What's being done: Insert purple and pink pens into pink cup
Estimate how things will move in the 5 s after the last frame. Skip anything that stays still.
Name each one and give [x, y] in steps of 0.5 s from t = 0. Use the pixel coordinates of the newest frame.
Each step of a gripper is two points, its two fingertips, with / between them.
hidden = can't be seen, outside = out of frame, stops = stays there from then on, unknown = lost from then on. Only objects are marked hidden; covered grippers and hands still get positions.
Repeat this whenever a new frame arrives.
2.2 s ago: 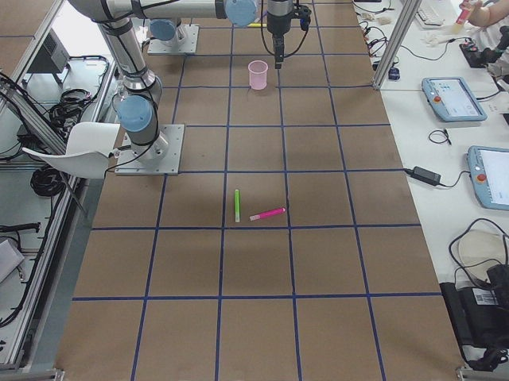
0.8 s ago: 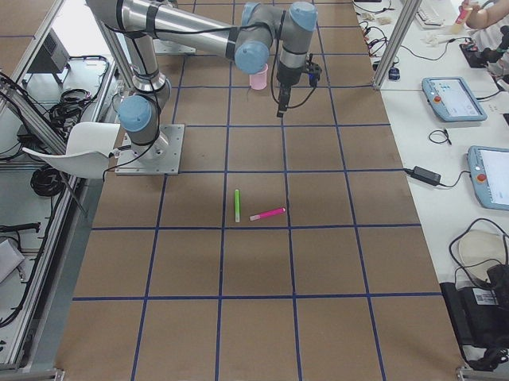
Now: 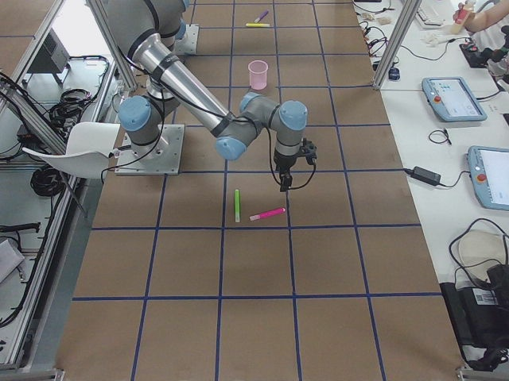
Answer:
pink pen: [267, 214] [267, 214] [267, 214] [267, 214] [267, 214] [269, 213] [273, 204] [283, 162] [288, 119] [287, 77] [284, 50]
robot's left gripper: outside outside outside [276, 1]/outside [275, 9]/[261, 6] [274, 14]/[260, 11] [274, 16]/[261, 13] [271, 16]/[266, 16] [270, 14]/[269, 13] [272, 4]/[271, 4] outside
robot's right gripper: [279, 173]/[283, 192] [283, 187]/[291, 206] [277, 199]/[286, 218] [275, 202]/[283, 219] [275, 203]/[282, 218] [278, 209]/[280, 213] [286, 201]/[287, 205] [296, 153]/[298, 156] [302, 95]/[305, 97] [298, 53]/[300, 54] [289, 38]/[291, 40]

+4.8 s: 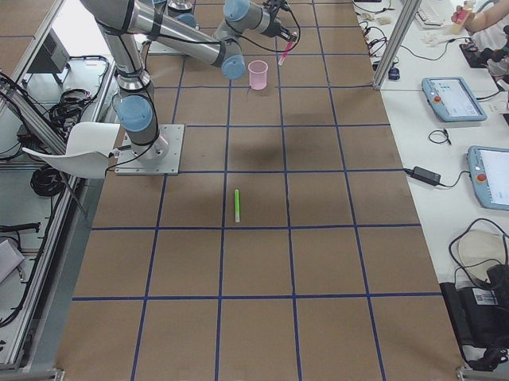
pink pen: [287, 50] [280, 51] [273, 52] [269, 55] [268, 57] [266, 60] [263, 65] [261, 69] [258, 71] stops
robot's left gripper: outside outside outside [264, 1]/[263, 1] [263, 3]/[261, 4] [262, 3]/[261, 4] [262, 4]/[260, 4] [260, 8]/[259, 8] [255, 20]/[254, 21] [252, 28]/[251, 29] [249, 36]/[247, 37]
robot's right gripper: [293, 37]/[296, 39] [282, 38]/[284, 40] [279, 39]/[281, 41] [277, 41]/[279, 43] [276, 43]/[278, 45] [273, 47]/[275, 50] [270, 43]/[276, 51] [278, 29]/[287, 40] [291, 22]/[300, 35] [294, 21]/[304, 37] [289, 16]/[297, 34]

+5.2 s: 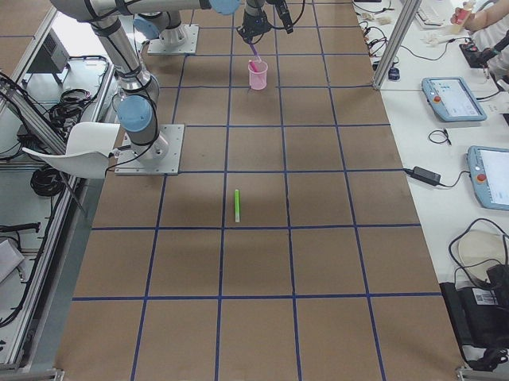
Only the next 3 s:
purple pen: [255, 52] [257, 59] [258, 65] [258, 67] stops
robot's left gripper: [249, 40]/[248, 41] [253, 47]/[252, 47] [253, 51]/[251, 51] [258, 47]/[248, 51] [269, 28]/[252, 36] outside/[262, 0] outside
robot's right gripper: [285, 15]/[292, 33] [265, 23]/[272, 40] [253, 31]/[257, 48] [258, 48]/[261, 64] [262, 54]/[264, 70] [264, 51]/[267, 67] [280, 50]/[282, 66]

